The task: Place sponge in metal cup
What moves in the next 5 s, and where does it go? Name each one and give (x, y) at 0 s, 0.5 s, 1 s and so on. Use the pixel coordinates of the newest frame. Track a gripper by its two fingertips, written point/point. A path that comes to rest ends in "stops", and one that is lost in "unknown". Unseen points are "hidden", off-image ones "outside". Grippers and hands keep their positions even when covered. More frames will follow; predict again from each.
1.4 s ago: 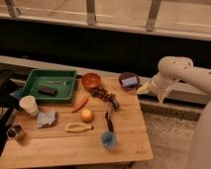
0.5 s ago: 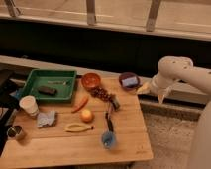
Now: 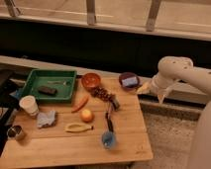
robot's right gripper: (139, 93)/(161, 101) (139, 93)/(161, 101) (138, 89)/(159, 98) (133, 77)/(153, 86) (131, 73)/(150, 82) (131, 74)/(149, 82) (125, 70)/(143, 78) (123, 70)/(140, 77) (125, 71)/(141, 78) (122, 72)/(138, 79) (122, 71)/(137, 78)

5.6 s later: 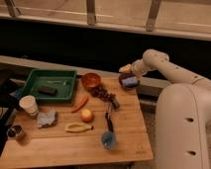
blue sponge: (130, 82) (130, 82) (130, 82) (130, 82) (130, 82) (130, 82) (130, 82) (129, 82) (122, 81) (120, 81) (120, 79)
purple bowl: (129, 82) (129, 82) (129, 82) (129, 82) (129, 82) (129, 82) (129, 82) (129, 82) (121, 80) (119, 80) (119, 80)
robot's right gripper: (122, 70)/(138, 78) (120, 70)/(136, 76) (119, 72)/(135, 77) (121, 72)/(137, 77) (122, 72)/(138, 78) (123, 73)/(138, 79) (123, 73)/(139, 79) (123, 74)/(139, 80) (124, 77)/(133, 79) (127, 78)/(129, 78) (127, 76)/(129, 77)

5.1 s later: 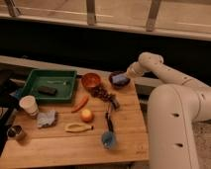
blue sponge: (120, 79) (121, 74) (118, 73) (105, 82) (97, 84) (89, 87) (77, 92) (60, 99) (49, 101) (45, 104) (30, 112)
robot's right gripper: (127, 75)/(130, 76) (130, 70)/(132, 71) (127, 69)/(129, 70) (112, 76)/(115, 77) (101, 78)/(103, 79) (100, 78)/(103, 79) (87, 84)/(89, 84) (69, 90)/(72, 90) (59, 92)/(62, 92) (58, 92)/(61, 92) (39, 102)/(42, 101)

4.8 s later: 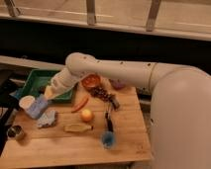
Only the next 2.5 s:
blue sponge: (38, 107) (18, 118) (13, 118) (8, 122) (6, 127) (7, 129)
robot's right gripper: (47, 97)/(51, 97) (29, 106)/(33, 105) (21, 106)/(24, 105) (19, 108)/(22, 107) (8, 118)/(12, 117) (13, 118)/(17, 117)

